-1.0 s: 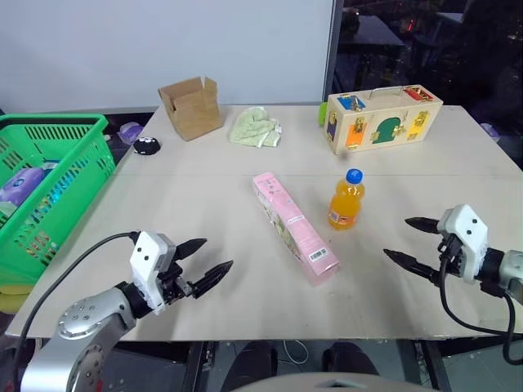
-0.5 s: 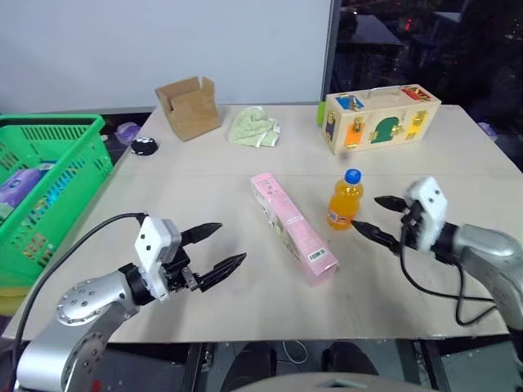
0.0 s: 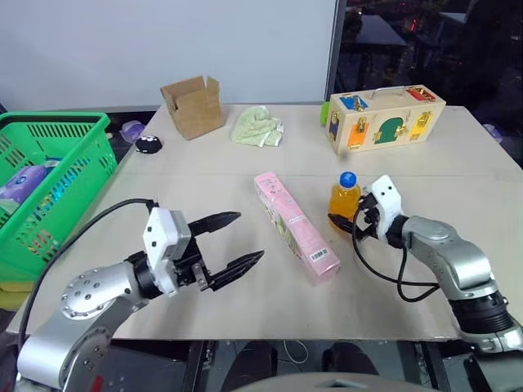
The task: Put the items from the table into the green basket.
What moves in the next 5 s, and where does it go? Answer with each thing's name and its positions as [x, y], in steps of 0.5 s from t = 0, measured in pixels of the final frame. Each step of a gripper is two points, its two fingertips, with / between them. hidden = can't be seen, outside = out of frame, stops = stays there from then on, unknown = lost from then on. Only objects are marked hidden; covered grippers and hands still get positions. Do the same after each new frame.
orange juice bottle with blue cap: [344, 204] [333, 190] [301, 177] [267, 182] [191, 165] [16, 152] [10, 207] hidden hidden hidden hidden
long pink carton: [295, 229] [295, 229] [291, 229] [291, 229] [292, 228] [296, 228] [295, 228] [289, 226] [286, 226] [277, 227] [269, 229]
left gripper: [241, 214]/[265, 251] [252, 184]/[279, 212] [272, 171]/[297, 199] [257, 168]/[282, 189] [219, 159]/[248, 165] outside outside [239, 161]/[246, 163] [264, 177]/[249, 190] [277, 199]/[248, 216] [274, 208]/[246, 220]
right gripper: [346, 196]/[328, 215] [335, 184]/[316, 202] [301, 173]/[283, 197] [281, 175]/[267, 211] [274, 168]/[258, 210] [246, 151]/[234, 206] [251, 151]/[240, 206] [308, 165]/[292, 209] [332, 174]/[312, 213] [352, 202]/[333, 241] [361, 208]/[344, 248]

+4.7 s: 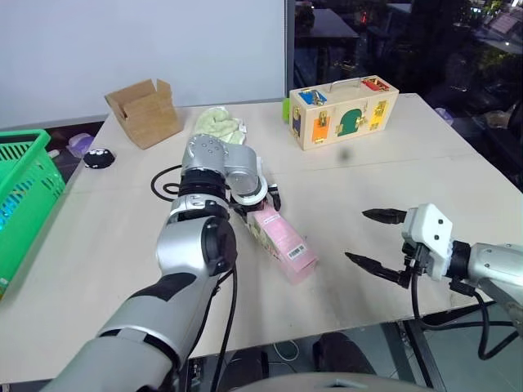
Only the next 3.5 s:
long pink carton: [273, 228] [266, 229] [210, 198] [106, 135] hidden hidden [19, 203] [20, 203]
left gripper: [279, 207]/[248, 222] [271, 209]/[246, 219] [218, 179]/[196, 186] [123, 117]/[98, 127] outside outside outside [150, 167]/[189, 177]
right gripper: [361, 212]/[344, 252] [361, 205]/[344, 245] [333, 184]/[315, 225] [268, 152]/[250, 196] [238, 149]/[221, 195] [233, 152]/[219, 202] [244, 155]/[231, 204] [284, 155]/[264, 193]

